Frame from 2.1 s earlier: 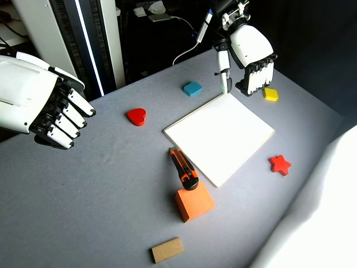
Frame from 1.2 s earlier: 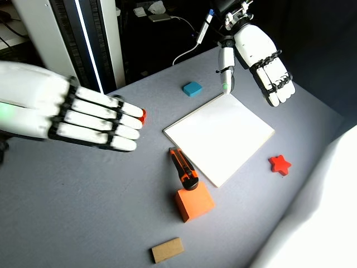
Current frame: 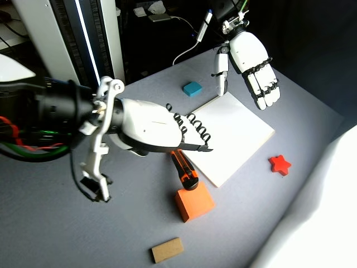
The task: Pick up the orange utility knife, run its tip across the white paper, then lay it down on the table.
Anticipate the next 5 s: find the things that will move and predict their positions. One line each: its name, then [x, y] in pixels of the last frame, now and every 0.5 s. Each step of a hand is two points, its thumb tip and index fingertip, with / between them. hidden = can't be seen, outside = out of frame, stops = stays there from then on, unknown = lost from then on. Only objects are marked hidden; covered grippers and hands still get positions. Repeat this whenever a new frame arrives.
orange and black utility knife: [185, 169] [185, 169] [185, 169] [185, 169] [185, 169] hidden hidden hidden hidden [217, 146] [218, 129]
orange cube: [195, 202] [195, 202] [195, 202] [195, 202] [195, 202] [184, 207] [171, 212] [166, 214] stops
left robot hand: [157, 146]/[204, 128] [167, 160]/[210, 145] [168, 170]/[210, 156] [172, 170]/[209, 158] [174, 174]/[205, 164] [174, 176]/[196, 168] [175, 178]/[187, 171] [188, 180]/[197, 171] [209, 181]/[216, 168] [225, 165]/[220, 151] [231, 135]/[224, 128]
right robot hand: [220, 95]/[262, 109] [219, 97]/[260, 110] [218, 97]/[260, 110] [218, 97]/[259, 110] [218, 98]/[259, 110] [218, 98]/[259, 110] [218, 98]/[259, 110] [219, 98]/[260, 110] [221, 98]/[261, 110] [223, 99]/[263, 111] [226, 100]/[267, 111]

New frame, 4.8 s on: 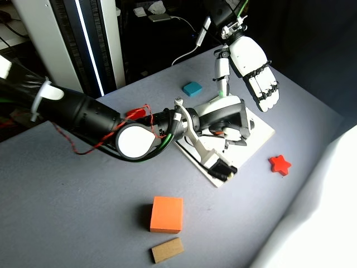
orange and black utility knife: [218, 130] [219, 128] [226, 123] [222, 122] [211, 125] [205, 117] hidden hidden hidden [152, 155] [149, 168]
left robot hand: [230, 137]/[224, 129] [232, 132]/[225, 126] [239, 127]/[234, 121] [234, 126]/[228, 120] [225, 128]/[218, 123] [220, 124]/[213, 118] [179, 154]/[180, 145] [150, 167]/[155, 157] [148, 166]/[161, 156] [150, 164]/[174, 155] [150, 162]/[183, 155]
right robot hand: [224, 99]/[264, 111] [230, 101]/[271, 111] [231, 102]/[272, 112] [234, 102]/[273, 112] [250, 103]/[291, 109] [248, 103]/[289, 110] [223, 105]/[263, 118] [207, 105]/[246, 122] [206, 106]/[245, 123] [208, 106]/[247, 123] [210, 106]/[248, 122]

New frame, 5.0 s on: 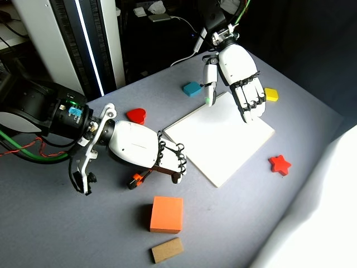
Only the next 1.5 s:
left robot hand: [150, 161]/[183, 155] [138, 158]/[167, 155] [105, 132]/[119, 147] [89, 119]/[94, 143]
right robot hand: [210, 106]/[248, 122] [211, 105]/[241, 120] [212, 102]/[227, 107] [212, 100]/[220, 100]

